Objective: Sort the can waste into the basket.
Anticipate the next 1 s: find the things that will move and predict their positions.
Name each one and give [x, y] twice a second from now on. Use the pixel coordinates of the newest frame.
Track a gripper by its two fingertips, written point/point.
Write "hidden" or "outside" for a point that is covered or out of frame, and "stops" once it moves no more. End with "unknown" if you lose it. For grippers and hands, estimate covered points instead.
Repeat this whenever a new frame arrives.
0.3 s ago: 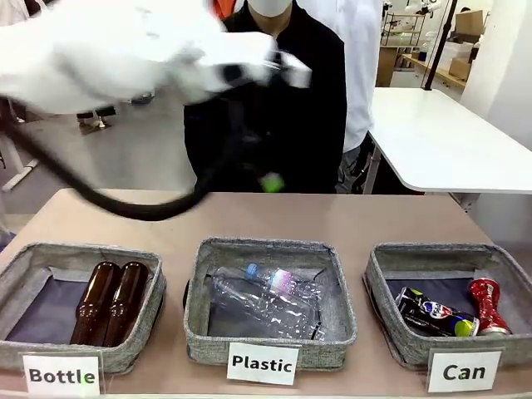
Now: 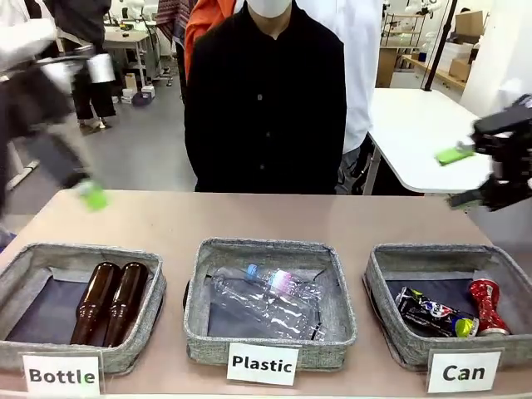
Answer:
left gripper: [99, 204]/[85, 185] [36, 164]/[47, 187] [39, 169]/[53, 193]
right gripper: [438, 159]/[449, 202] [407, 141]/[407, 196] [406, 143]/[407, 198]

